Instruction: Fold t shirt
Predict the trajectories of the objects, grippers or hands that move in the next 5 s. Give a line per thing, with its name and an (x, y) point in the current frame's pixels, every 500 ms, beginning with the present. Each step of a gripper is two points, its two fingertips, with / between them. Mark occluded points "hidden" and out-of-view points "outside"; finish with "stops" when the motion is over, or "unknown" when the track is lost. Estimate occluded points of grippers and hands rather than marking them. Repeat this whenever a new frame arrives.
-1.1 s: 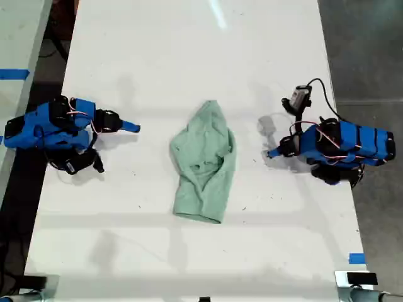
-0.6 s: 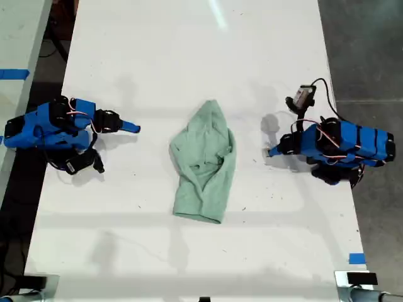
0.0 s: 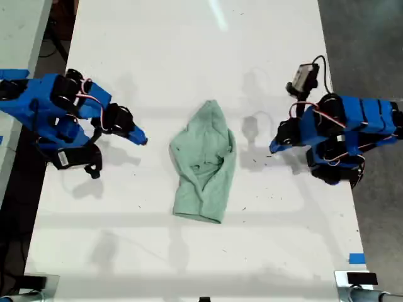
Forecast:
green t-shirt: (204, 165) (204, 165) (204, 165) (203, 163) (200, 159) (200, 153) (205, 144) (209, 142) (203, 143) (198, 142) (198, 142)
robot's left gripper: (143, 144)/(144, 145) (166, 193)/(174, 198) (175, 204)/(183, 209) (181, 209)/(185, 212) (184, 208)/(184, 208) (186, 163)/(187, 163) (192, 120)/(193, 120) (192, 130)/(193, 130) (191, 124)/(198, 126) (174, 87)/(178, 87) (114, 93)/(114, 93)
robot's right gripper: (270, 149)/(271, 150) (232, 192)/(249, 187) (223, 208)/(238, 202) (219, 212)/(224, 210) (213, 215)/(215, 214) (207, 175)/(209, 174) (222, 133)/(224, 133) (229, 133)/(230, 133) (229, 135)/(249, 132) (239, 118)/(255, 117) (288, 124)/(289, 125)

